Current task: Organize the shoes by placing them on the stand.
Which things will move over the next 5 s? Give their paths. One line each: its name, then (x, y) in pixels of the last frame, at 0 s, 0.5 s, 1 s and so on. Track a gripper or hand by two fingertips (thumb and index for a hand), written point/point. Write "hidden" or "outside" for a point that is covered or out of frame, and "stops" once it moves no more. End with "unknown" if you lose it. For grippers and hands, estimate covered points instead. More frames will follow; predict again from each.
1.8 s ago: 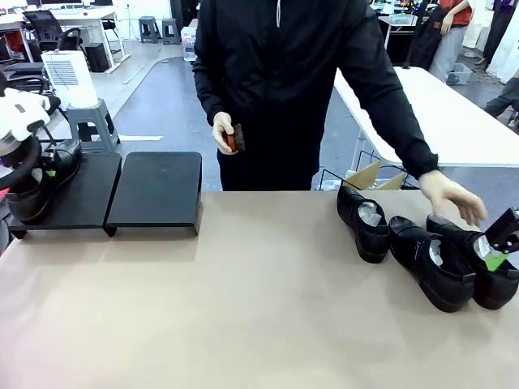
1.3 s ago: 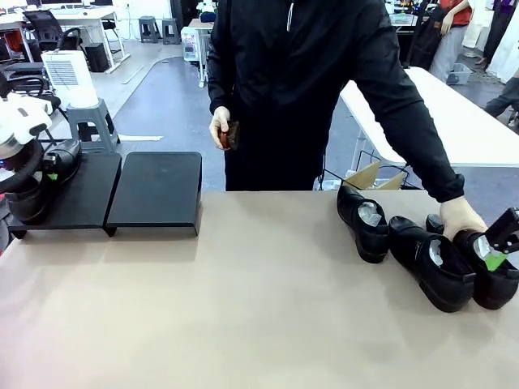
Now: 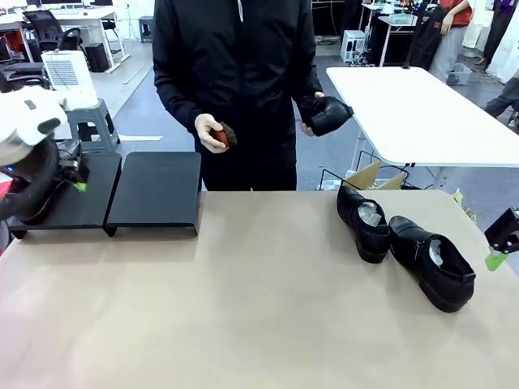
black leather shoe: (324, 113) (302, 113) (285, 112) (284, 109) (285, 107) (283, 102) (280, 97) (280, 96) (281, 106) (282, 118) (281, 128)
wooden shoe brush: (223, 135) (231, 116) (242, 100) (263, 97) (274, 93) (268, 94) (261, 93) (265, 82) (263, 97) (259, 118) (268, 120)
hand on the left: (221, 128)/(224, 146) (229, 105)/(231, 121) (241, 86)/(240, 101) (269, 84)/(262, 99) (286, 80)/(276, 94) (278, 81)/(267, 96) (269, 79)/(257, 95) (275, 69)/(266, 84) (271, 84)/(268, 99) (265, 105)/(267, 122) (274, 109)/(280, 122)
hand on the right: (319, 94)/(309, 135) (303, 93)/(294, 134) (292, 92)/(283, 133) (297, 92)/(285, 129) (301, 92)/(288, 126) (303, 92)/(285, 122) (301, 92)/(281, 119) (294, 105)/(284, 118) (289, 105)/(286, 121) (285, 102)/(288, 125) (284, 100)/(289, 130)
robot's left gripper: (79, 184)/(46, 180) (106, 212)/(72, 213) stops
robot's right gripper: outside/(492, 266) outside/(488, 266) (496, 234)/(441, 232) (499, 234)/(443, 232) (436, 215)/(391, 214) (380, 205)/(342, 203) (368, 220)/(332, 219) (369, 224)/(334, 225) (365, 227)/(332, 228) (355, 231)/(340, 232) (351, 232)/(349, 232)

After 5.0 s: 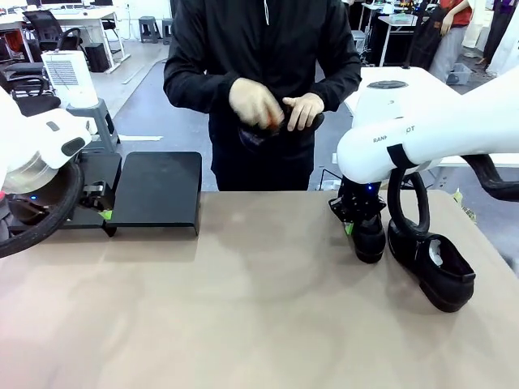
black leather shoe: (362, 223) (372, 222) (383, 222) (373, 223) (324, 225) (266, 233) (260, 262) (262, 289) (262, 294) stops
black leather shoe: (281, 128) (279, 131) (278, 134) (279, 133) (284, 123) (288, 107) (292, 97) (302, 99) (305, 100) (316, 99) (324, 101)
wooden shoe brush: (268, 120) (267, 121) (265, 123) (272, 125) hidden hidden (265, 97) (287, 83) (292, 77) (297, 76) (295, 80)
hand on the left: (274, 109)/(280, 122) (272, 109)/(278, 123) (270, 110)/(276, 124) (277, 111)/(284, 126) (266, 108)/(273, 122) (251, 100)/(254, 113) (272, 86)/(270, 99) (294, 73)/(287, 88) (299, 66)/(291, 81) (303, 65)/(296, 80) (299, 70)/(297, 82)
hand on the right: (284, 100)/(289, 130) (285, 105)/(292, 132) (287, 111)/(295, 133) (285, 108)/(293, 134) (291, 105)/(295, 132) (299, 106)/(298, 126) (302, 105)/(297, 121) (303, 76)/(302, 123) (317, 81)/(302, 124) (326, 82)/(309, 122) (331, 81)/(312, 120)
robot's right gripper: (351, 232)/(349, 232) (357, 226)/(355, 226) (374, 222)/(372, 222) (372, 227)/(370, 226) (289, 243)/(288, 244) (249, 241)/(247, 241) (246, 270)/(244, 271) (248, 300)/(246, 300) (252, 301)/(239, 303) (258, 286)/(220, 289) (264, 284)/(217, 287)

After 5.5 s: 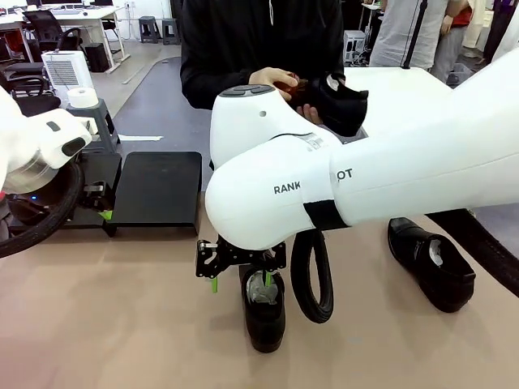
black leather shoe: (331, 104) hidden hidden (330, 116) (334, 120) (336, 115) (339, 108) (337, 94) (331, 83) stops
wooden shoe brush: (291, 85) hidden hidden (310, 99) (301, 107) (298, 104) (299, 96) (298, 87) (300, 78) (306, 70) (303, 74)
hand on the left: (294, 75)/(297, 84) (296, 80)/(298, 91) (311, 81)/(308, 94) (328, 84)/(318, 97) (319, 94)/(310, 105) (314, 91)/(306, 104) (310, 86)/(302, 100) (303, 77)/(302, 90) (302, 68)/(305, 80) (310, 62)/(308, 78) (307, 64)/(308, 78)
hand on the right: (337, 80)/(315, 118) outside outside (330, 93)/(333, 134) (322, 97)/(337, 137) (325, 97)/(342, 134) (335, 87)/(341, 130) (336, 72)/(328, 111) (334, 61)/(313, 94) (338, 60)/(306, 94) (336, 60)/(308, 91)
robot's left gripper: (108, 214)/(73, 214) (108, 214)/(73, 214) (109, 215)/(74, 216) (129, 243)/(90, 249) (166, 271)/(128, 279) (228, 297)/(190, 304) (261, 297)/(224, 299) (263, 305)/(228, 307) (254, 308)/(229, 312) (246, 311)/(243, 312) (243, 314)/(241, 314)
robot's right gripper: (263, 284)/(216, 287) (264, 282)/(216, 286) (357, 280)/(306, 282) (409, 307)/(355, 307) (436, 314)/(381, 311) (449, 319)/(392, 315) stops

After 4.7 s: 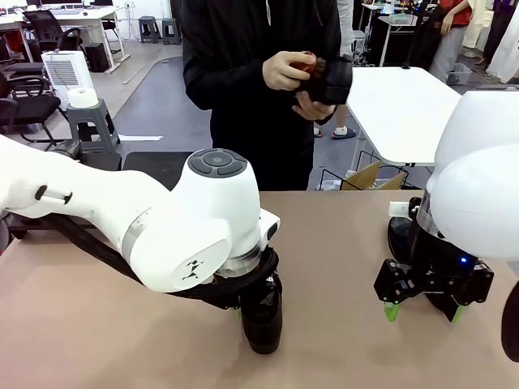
black leather shoe: (261, 296) (251, 293) (177, 230) (144, 199) (127, 183) (99, 159) (95, 162) (91, 167) (89, 173) (89, 182) (88, 183)
black leather shoe: (326, 82) (332, 81) (339, 88) (338, 96) (330, 101) (323, 105) (315, 112) (310, 102) (319, 91) (325, 104) (340, 108)
wooden shoe brush: (309, 66) (299, 79) (293, 83) (293, 92) (300, 92) (306, 88) (311, 90) (310, 90) (308, 88) (292, 92) (274, 94)
hand on the left: (314, 59)/(309, 77) (302, 66)/(307, 79) (296, 74)/(295, 89) (305, 76)/(298, 90) (318, 73)/(308, 86) (326, 71)/(315, 84) (332, 73)/(320, 85) (318, 75)/(326, 90) (311, 76)/(319, 92) (301, 80)/(297, 94) (283, 84)/(277, 99)
hand on the right: (339, 60)/(302, 94) (334, 60)/(312, 89) (338, 66)/(325, 99) (338, 75)/(338, 113) (336, 82)/(337, 119) (334, 87)/(332, 121) (337, 97)/(326, 127) (328, 99)/(309, 123) (332, 108)/(305, 113) (334, 90)/(316, 120) (338, 86)/(334, 122)
robot's left gripper: (245, 312)/(243, 312) (238, 311)/(236, 311) (164, 241)/(162, 241) (118, 214)/(116, 215) (98, 190)/(96, 190) (71, 171)/(69, 172) (80, 176)/(78, 176) (71, 180)/(69, 180) (72, 186)/(70, 186) (77, 181)/(59, 182) (88, 165)/(48, 167)

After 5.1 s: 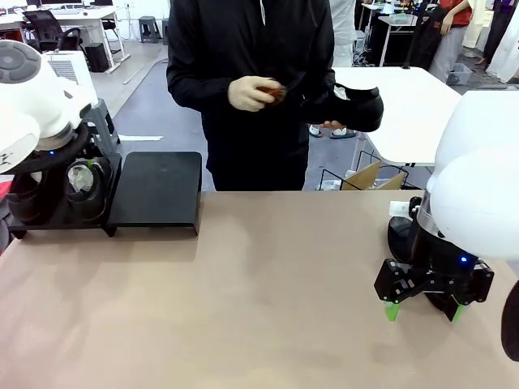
black leather shoe: (343, 108) (332, 102) (337, 106) (377, 132) (442, 203) (478, 256) stops
wooden shoe brush: (271, 94) (247, 105) (253, 112) (272, 117) (278, 123) (278, 129) (275, 130) (267, 128) (245, 120) (234, 118) (235, 119)
hand on the left: (279, 84)/(273, 100) (250, 94)/(252, 104) (254, 99)/(258, 111) (274, 104)/(277, 117) (283, 110)/(282, 125) (283, 117)/(279, 132) (280, 119)/(276, 134) (271, 116)/(269, 131) (246, 108)/(246, 123) (235, 106)/(236, 120) (236, 106)/(235, 123)
hand on the right: (339, 86)/(337, 122) (335, 81)/(325, 116) (350, 84)/(327, 119) (381, 107)/(366, 140) (431, 177)/(449, 191) (448, 231)/(474, 237) (448, 231)/(474, 237) (388, 193)/(406, 199) (319, 175)/(326, 181) (301, 176)/(306, 181) (307, 179)/(312, 185)
robot's left gripper: (88, 162)/(44, 164) (91, 169)/(47, 171) (100, 168)/(57, 171) (125, 175)/(76, 185) (119, 179)/(69, 190) stops
robot's right gripper: (448, 319)/(391, 316) (448, 319)/(391, 315) (448, 319)/(391, 316) (448, 319)/(391, 316) (449, 319)/(392, 315) (466, 305)/(409, 298) (418, 324)/(363, 322) (418, 321)/(363, 318) (469, 268)/(415, 263) (471, 258)/(420, 253) (481, 256)/(431, 252)

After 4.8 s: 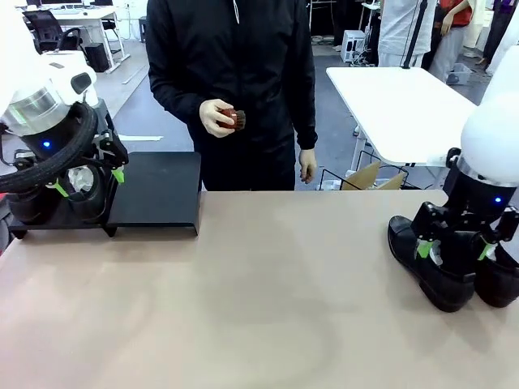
black leather shoe: (432, 263) (432, 263) (432, 263) (432, 263) (432, 263) (432, 263) (433, 263) (434, 263) (435, 259) (416, 257) (408, 256)
wooden shoe brush: (232, 119) (239, 119) (245, 120) (249, 121) (249, 123) stops
hand on the left: (233, 107)/(233, 122) (241, 106)/(240, 123) (247, 107)/(245, 124) (250, 108)/(248, 125) (250, 110)/(248, 127) stops
hand on the right: (303, 177)/(308, 182) (311, 183)/(318, 189) (315, 186)/(323, 191) stops
robot's right gripper: (474, 258)/(422, 254) (479, 257)/(432, 252) (466, 255)/(436, 253) (469, 262)/(441, 260) (467, 266)/(440, 265) (465, 271)/(440, 270) (456, 273)/(452, 273) (456, 273)/(454, 273) (457, 275)/(455, 275) (451, 256)/(448, 255) (442, 265)/(439, 264)

